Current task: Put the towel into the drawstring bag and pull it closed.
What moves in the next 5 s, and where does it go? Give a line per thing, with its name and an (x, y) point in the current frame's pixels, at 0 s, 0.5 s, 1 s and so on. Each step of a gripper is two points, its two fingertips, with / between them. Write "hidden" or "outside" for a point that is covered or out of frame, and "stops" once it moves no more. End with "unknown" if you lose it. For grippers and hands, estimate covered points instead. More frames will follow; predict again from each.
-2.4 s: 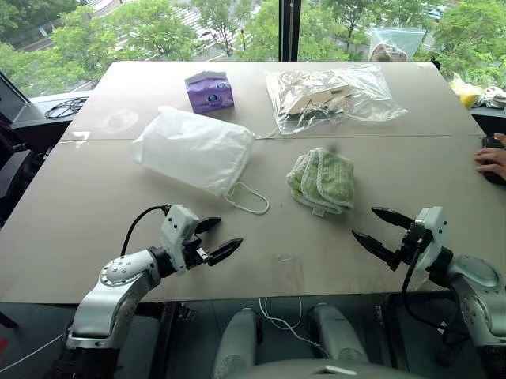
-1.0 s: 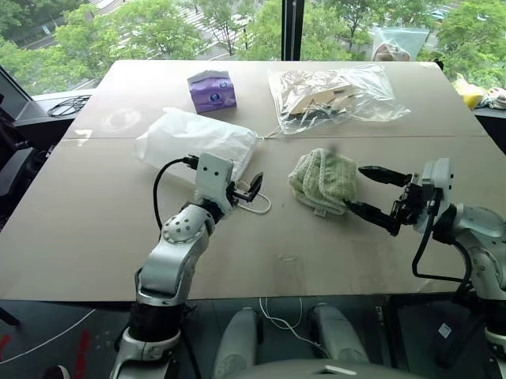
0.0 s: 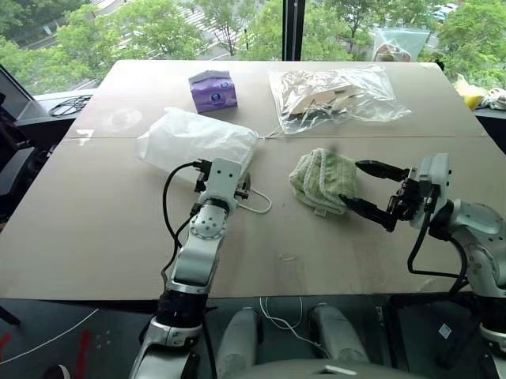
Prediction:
white drawstring bag: (198, 150) (193, 145) (190, 140) (191, 137) (193, 137) (195, 137) (197, 139) (197, 141) (203, 139) (220, 149) (222, 133)
green towel: (323, 181) (323, 181) (323, 181) (324, 179) (325, 176) (329, 170) (332, 167) (323, 169) (300, 173) (285, 184) (283, 181)
left gripper: (218, 168)/(248, 173) (214, 169)/(227, 172) (203, 160)/(209, 161) (199, 151)/(203, 152) (201, 147)/(204, 148) (204, 146)/(208, 147) (210, 154)/(214, 155) (211, 154)/(216, 156) (220, 148)/(225, 150) (243, 135)/(247, 138) (263, 154)/(267, 157)
right gripper: (355, 163)/(338, 195) (356, 162)/(338, 194) (358, 157)/(337, 184) (349, 161)/(330, 181) (342, 161)/(328, 176) (339, 159)/(332, 169) (342, 161)/(335, 170) (328, 168)/(322, 176) (306, 176)/(301, 182) (284, 187)/(281, 191) (277, 178)/(275, 181)

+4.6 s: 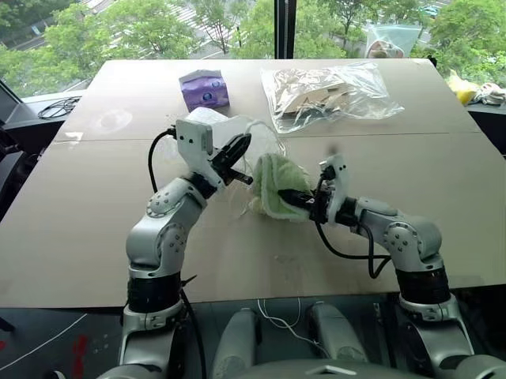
white drawstring bag: (224, 151) (221, 129) (210, 109) (213, 126) (219, 151) (219, 160) (221, 148) (235, 165) (235, 165) (229, 160) (235, 155)
green towel: (281, 186) (283, 179) (288, 137) (290, 145) (287, 168) (279, 182) (272, 158) (275, 172) (271, 175) (266, 175) (257, 164)
left gripper: (247, 133)/(251, 135) (266, 159)/(270, 163) (288, 174)/(292, 177) (286, 176)/(290, 179) (281, 177)/(284, 180) (281, 182)/(284, 185) (287, 196)/(291, 199) (278, 174)/(282, 177) (273, 167)/(276, 169) (275, 172)/(279, 174) (284, 179)/(288, 181)
right gripper: (280, 189)/(277, 193) (277, 175)/(274, 178) (289, 129)/(286, 133) (292, 139)/(288, 143) (286, 163)/(283, 167) (274, 178)/(272, 182) (268, 151)/(265, 155) (267, 163)/(265, 166) (262, 169)/(260, 173) (258, 170)/(256, 174) (260, 156)/(258, 160)

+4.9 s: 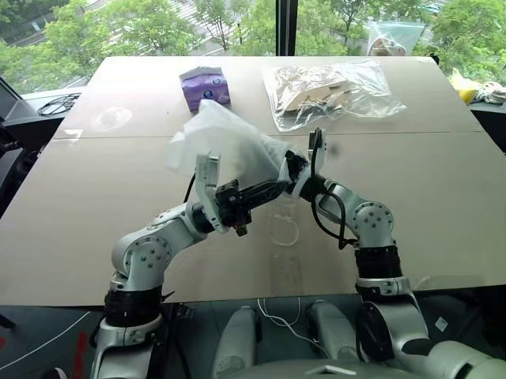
white drawstring bag: (231, 152) (252, 171) (263, 174) (268, 167) (270, 165) (270, 164) (271, 163) (271, 163) (273, 157) (286, 155) (289, 155)
green towel: (255, 160) (266, 178) (275, 182) (286, 178) (290, 176) (290, 175) (289, 173) (289, 173) (289, 167) (297, 164) (299, 163)
left gripper: (285, 181)/(289, 183) (280, 172)/(284, 174) (276, 165)/(280, 168) (274, 160)/(277, 163) (272, 158)/(275, 160) (271, 158)/(274, 160) (270, 157)/(273, 160) (270, 158)/(273, 160) (266, 157)/(270, 159) (247, 161)/(255, 166) (272, 188)/(284, 198)
right gripper: (259, 152)/(257, 156) (262, 172)/(260, 176) (270, 176)/(268, 181) (289, 175)/(287, 178) (325, 178)/(310, 183) (332, 181)/(321, 186) (339, 184)/(331, 189) (343, 178)/(330, 188) (358, 156)/(353, 162) (367, 145)/(363, 149) (365, 142)/(361, 146)

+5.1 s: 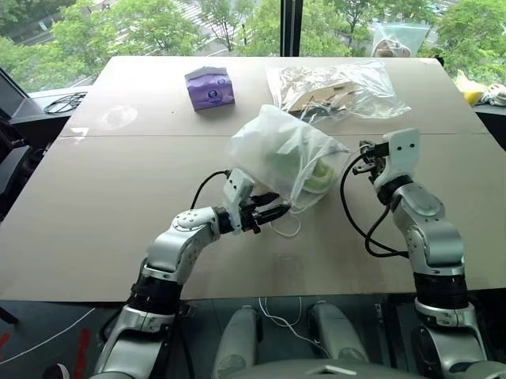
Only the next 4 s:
white drawstring bag: (289, 155) (289, 154) (285, 149) (277, 137) (279, 113) (288, 112) (281, 138) (277, 153) (276, 163)
green towel: (299, 163) (299, 163) (293, 163) (279, 145) (279, 119) (285, 122) (284, 144) (281, 161) (281, 171)
left gripper: (280, 194)/(292, 206) (281, 198)/(285, 202) (245, 161)/(249, 163) (176, 148)/(180, 148) (106, 75)/(110, 75) (92, 50)/(96, 49) (89, 120)/(96, 119) (153, 162)/(170, 171) (192, 199)/(214, 215)
right gripper: (364, 142)/(361, 146) (365, 141)/(362, 144) (365, 141)/(362, 144) (371, 134)/(368, 137) (429, 116)/(425, 119) (457, 101)/(454, 104) (441, 146)/(437, 150) (397, 186)/(384, 196) (377, 208)/(361, 222)

